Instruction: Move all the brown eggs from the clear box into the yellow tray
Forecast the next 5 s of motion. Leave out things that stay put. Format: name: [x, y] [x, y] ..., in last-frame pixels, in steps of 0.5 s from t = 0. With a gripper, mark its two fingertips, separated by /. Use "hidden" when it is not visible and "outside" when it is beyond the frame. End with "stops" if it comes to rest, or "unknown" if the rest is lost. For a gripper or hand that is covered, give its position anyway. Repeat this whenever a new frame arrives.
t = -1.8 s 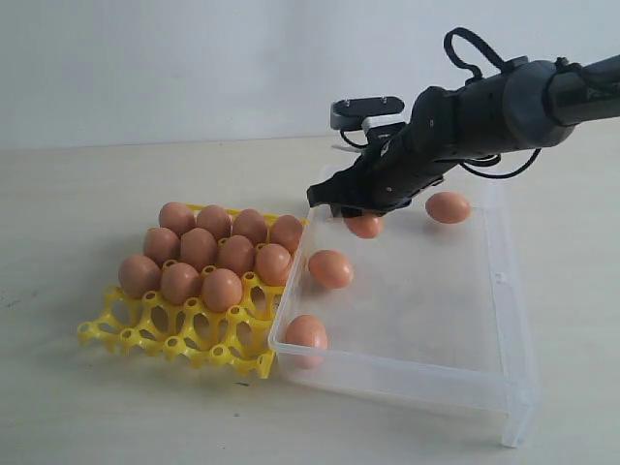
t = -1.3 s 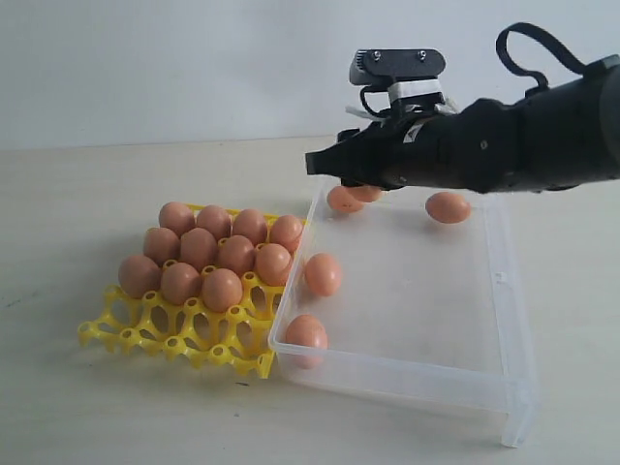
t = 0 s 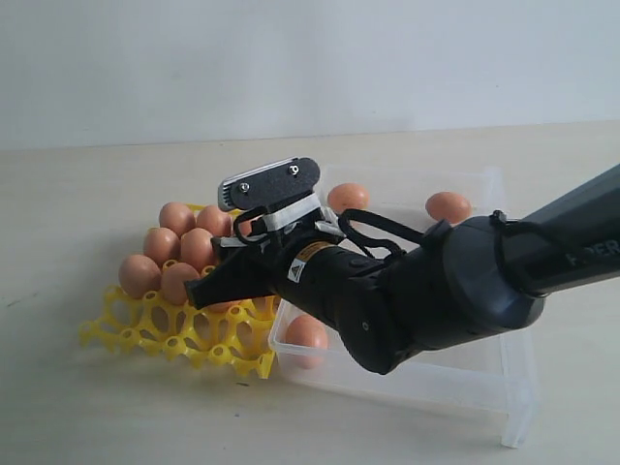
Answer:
brown egg: hidden hidden hidden hidden hidden hidden [323, 275] [323, 275] [325, 278] [328, 284] [331, 289]
robot's right gripper: [217, 247]/[255, 231] [218, 251]/[257, 236] [218, 250]/[257, 236] [220, 255]/[259, 241] [220, 256]/[261, 242] [218, 257]/[263, 241] [256, 210]/[288, 201] [332, 200]/[349, 196] [319, 244]/[356, 239] [311, 252]/[348, 251] [305, 273]/[342, 270]

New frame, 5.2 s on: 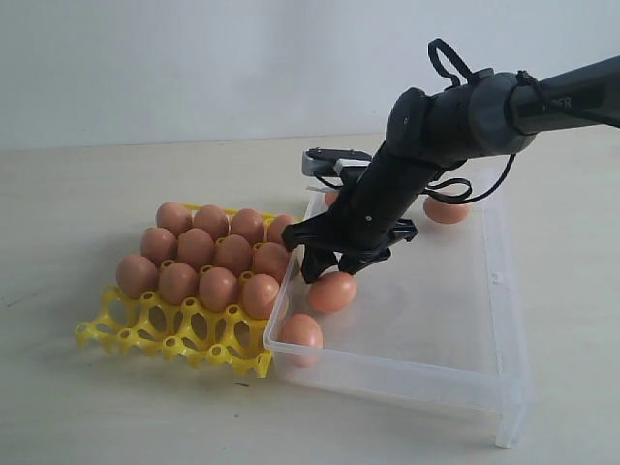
brown egg: [261, 295] [261, 295] [261, 295] [259, 295] [254, 295] [249, 294] [245, 293] [243, 293] [243, 293] [243, 293] hidden
brown egg: [332, 292] [321, 294] [314, 294] [314, 292] [318, 287] [321, 282] [324, 277] [336, 243] hidden hidden hidden
brown egg: [446, 207] [446, 207] [446, 207] [444, 208] [439, 211] [435, 214] [431, 214] [431, 208] hidden hidden hidden
brown egg: [301, 339] [301, 339] [301, 339] [302, 338] [303, 335] [304, 332] [306, 320] [308, 304] [305, 303] [295, 313] [291, 315]
clear plastic box: [406, 294] [406, 294] [406, 294] [404, 294] [399, 292] [394, 291] [390, 289] stops
yellow egg tray: [195, 294] [195, 294] [195, 294] [193, 294] [190, 294] [186, 293] stops
robot's right gripper: [305, 276]/[342, 272] [308, 256]/[344, 246] [308, 263]/[346, 256] [290, 276]/[329, 271] [292, 296]/[331, 292] [292, 290]/[331, 286] [293, 281]/[333, 273] [299, 272]/[331, 262] [216, 170]/[259, 156] [77, 222]/[125, 204] [59, 280]/[106, 258]

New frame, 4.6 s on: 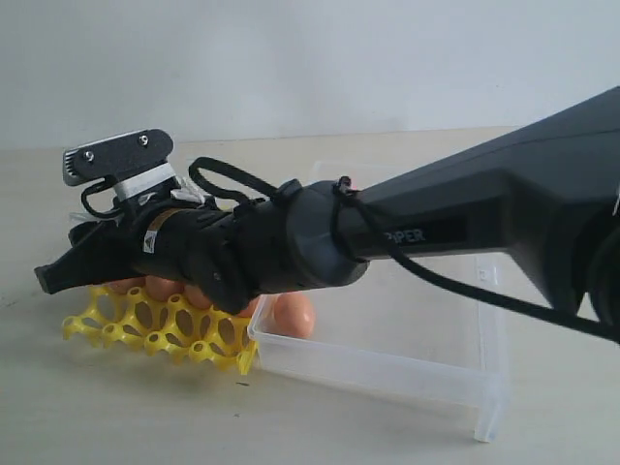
robot's right gripper: [76, 242]/[123, 223] [57, 279]/[104, 257] [48, 286]/[95, 262] [58, 291]/[102, 267] [53, 290]/[97, 265] [56, 296]/[100, 270] [51, 293]/[100, 263] [150, 214]/[154, 211] [325, 185]/[358, 178] [388, 192]/[421, 176] [404, 196]/[436, 181]

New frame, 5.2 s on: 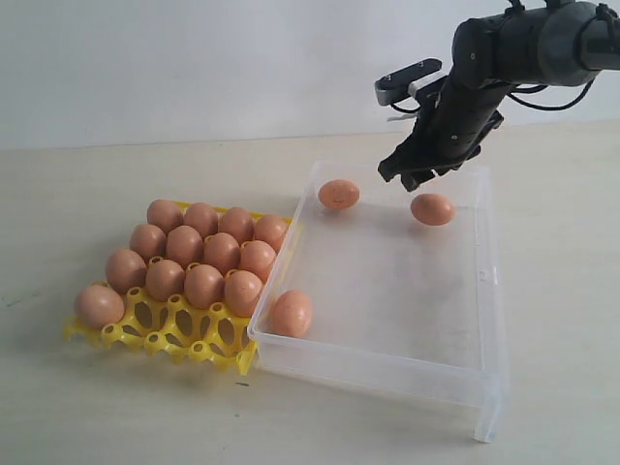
brown egg: [432, 209] [431, 212] [430, 214] [418, 210] [400, 202] [386, 196] hidden hidden hidden hidden hidden
robot's right gripper: [407, 187]/[439, 171] [404, 203]/[435, 188] [402, 215]/[433, 200] [400, 218]/[429, 206] [388, 195]/[418, 184] [331, 192]/[364, 181] [173, 206]/[215, 192] [104, 236]/[151, 218] [102, 261]/[145, 239] [92, 272]/[134, 246] [91, 277]/[133, 251]

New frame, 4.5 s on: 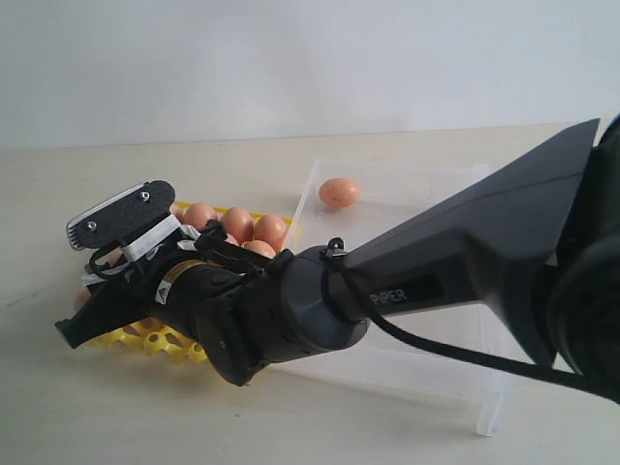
brown egg: hidden hidden hidden hidden [294, 311] [294, 311] [294, 311] [295, 311] [301, 310] [309, 291] [316, 263]
robot's right gripper: [92, 272]/[134, 246] [91, 277]/[133, 251] [85, 280]/[137, 247] [112, 185]/[116, 183] [298, 174]/[311, 170] [329, 223]/[371, 222] [296, 263]/[339, 267] [277, 295]/[321, 299] [277, 303]/[321, 308] [278, 298]/[320, 301] [291, 244]/[329, 242]

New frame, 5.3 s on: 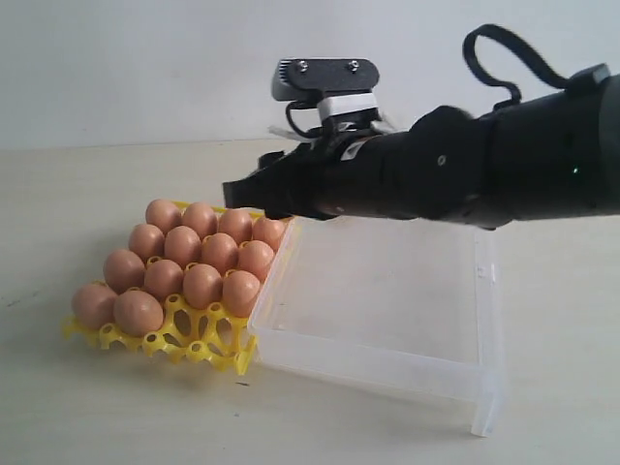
brown egg: hidden hidden hidden hidden [197, 332] [200, 324] [187, 311] [176, 302] [174, 308] [179, 321] [179, 321]
robot's right gripper: [255, 186]/[298, 179] [127, 227]/[175, 199] [125, 276]/[168, 241] [126, 298]/[169, 264] [156, 340]/[196, 305] [165, 335]/[201, 299] [152, 323]/[185, 287] [141, 314]/[175, 279] [139, 315]/[174, 280] [133, 314]/[173, 274] [145, 197]/[173, 177]

